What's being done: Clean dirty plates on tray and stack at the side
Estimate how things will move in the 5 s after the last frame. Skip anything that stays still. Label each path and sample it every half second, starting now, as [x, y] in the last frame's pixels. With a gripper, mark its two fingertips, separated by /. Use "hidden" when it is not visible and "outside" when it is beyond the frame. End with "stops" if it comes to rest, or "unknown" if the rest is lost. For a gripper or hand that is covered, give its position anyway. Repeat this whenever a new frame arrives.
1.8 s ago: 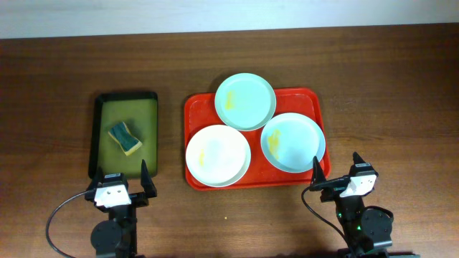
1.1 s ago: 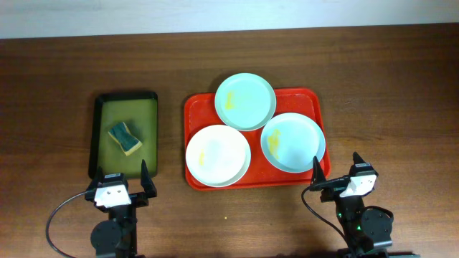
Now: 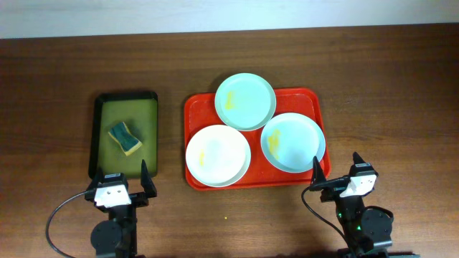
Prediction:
robot's left gripper: [103, 168]/[142, 162] [103, 168]/[142, 162] [103, 168]/[142, 162] [103, 168]/[142, 162] [103, 168]/[142, 162] [192, 189]/[210, 231] [165, 165]/[198, 206] [122, 125]/[165, 141] [99, 117]/[138, 109] [100, 131]/[131, 115] [112, 142]/[135, 130]

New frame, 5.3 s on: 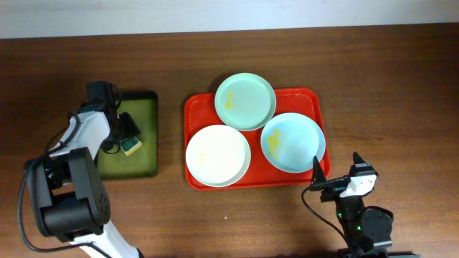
green and yellow sponge: [125, 138] [123, 139] [102, 107] [118, 137] [105, 108] [135, 126] [205, 150] [212, 150] [219, 149] stops
robot's left gripper: [115, 142]/[132, 133] [123, 137]/[123, 137] [94, 94]/[95, 94] [116, 131]/[116, 131] [119, 119]/[119, 118] [118, 97]/[119, 97] [219, 155]/[219, 154] [226, 148]/[229, 148] [211, 141]/[232, 140] [137, 153]/[176, 143] [136, 155]/[175, 144]
robot's right gripper: [316, 158]/[353, 154] [316, 158]/[353, 154] [316, 158]/[353, 154] [316, 158]/[353, 154] [316, 158]/[353, 154] [316, 158]/[353, 154] [316, 158]/[353, 154] [316, 158]/[353, 154] [316, 158]/[353, 154] [312, 157]/[346, 151] [364, 171]/[387, 145]

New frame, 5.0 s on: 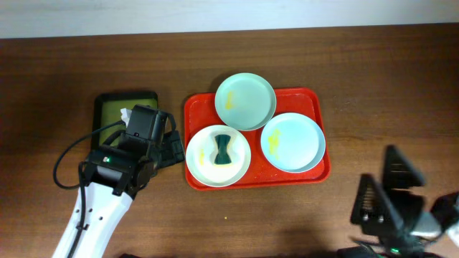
green and yellow sponge: [222, 149] [222, 149] [222, 149] [222, 149] [222, 149] [223, 149] [224, 150] [224, 150] [223, 150] [222, 151] [211, 152]
robot's left gripper: [136, 155]/[175, 144] [136, 155]/[175, 144] [137, 155]/[176, 145] [138, 155]/[177, 144] [140, 155]/[179, 145] [152, 157]/[185, 149] [188, 152]/[207, 149] [215, 150]/[232, 150] [224, 152]/[224, 152] [223, 154]/[229, 154] [205, 158]/[205, 158]
robot's right gripper: [364, 171]/[387, 145] [320, 114]/[357, 110] [243, 140]/[264, 139] [245, 147]/[256, 146] [245, 151]/[254, 150] [248, 151]/[254, 151] [249, 154]/[249, 154] stops

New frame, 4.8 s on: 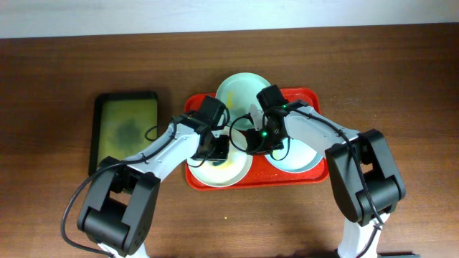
green and yellow sponge: [221, 153] [197, 150] [204, 149] [210, 148] [218, 153] [201, 155] [176, 137] [140, 145] stops
white plate: [220, 156] [219, 156] [219, 157] [219, 157] [219, 157] [219, 157] [221, 150] [232, 116] [223, 93] [224, 108] [258, 100]
robot's left gripper: [220, 155]/[220, 155] [193, 154]/[193, 154] [214, 148]/[214, 148] [189, 159]/[189, 159] [226, 160]/[226, 160] [196, 159]/[196, 159] [171, 127]/[171, 127] [137, 139]/[137, 139] stops
robot's right gripper: [248, 153]/[248, 153] [248, 153]/[248, 153] [248, 152]/[248, 152] [247, 153]/[247, 153] [247, 153]/[247, 153] [247, 153]/[247, 153] [249, 148]/[249, 148] [268, 107]/[268, 107] [256, 87]/[256, 87] [251, 100]/[251, 100] [291, 90]/[291, 90]

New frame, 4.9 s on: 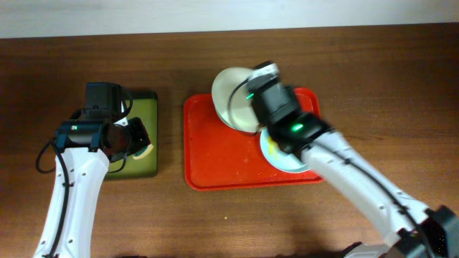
green and yellow sponge: [140, 146] [140, 146] [140, 146] [140, 145] [140, 145] [140, 145] [140, 145] [147, 145] [180, 141] [207, 139] [206, 140]
white plate: [242, 100] [319, 104] [362, 106] [356, 105] stops
pale green plate: [245, 102] [245, 102] [245, 102] [245, 102] [245, 102] [245, 102] [238, 113] [226, 133] [221, 144] [217, 153] [216, 153]
robot's left gripper: [137, 142]/[137, 142] [137, 142]/[137, 142] [137, 141]/[137, 141] [137, 140]/[137, 140] [137, 140]/[137, 140] [137, 140]/[137, 140] [137, 140]/[137, 140] [138, 140]/[138, 140] [172, 134]/[172, 134] [214, 143]/[214, 143] [211, 152]/[211, 152]
robot's right gripper: [273, 93]/[273, 92] [369, 113]/[369, 113] [378, 121]/[385, 129] [365, 89]/[382, 102] [269, 100]/[297, 98] [268, 99]/[281, 97] [265, 103]/[268, 102] [252, 134]/[252, 134] [246, 146]/[246, 145] stops

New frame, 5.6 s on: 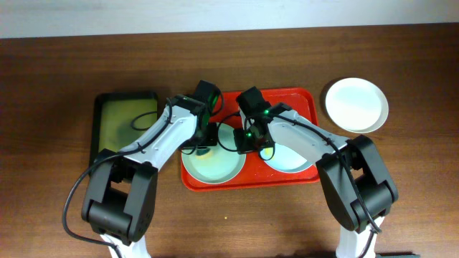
green and yellow sponge: [204, 143] [202, 147] [200, 152] [202, 161] hidden hidden [128, 152] stops
pale green plate: [214, 153] [213, 153] [213, 153] [213, 153] [213, 153] [224, 126] [237, 92] [238, 104] [287, 94] [341, 85] [361, 89]
robot's left gripper: [202, 146]/[202, 146] [214, 150]/[214, 150] [189, 154]/[189, 154] [204, 163]/[204, 163] [182, 151]/[182, 151] [144, 142]/[144, 142] [121, 148]/[121, 148] stops
robot's right gripper: [243, 148]/[243, 148] [243, 148]/[243, 148] [242, 148]/[242, 148] [242, 148]/[242, 148] [242, 148]/[242, 148] [255, 110]/[255, 110] [248, 74]/[248, 74] [246, 73]/[246, 73] [308, 83]/[308, 83] [400, 93]/[400, 93] [391, 105]/[392, 106]

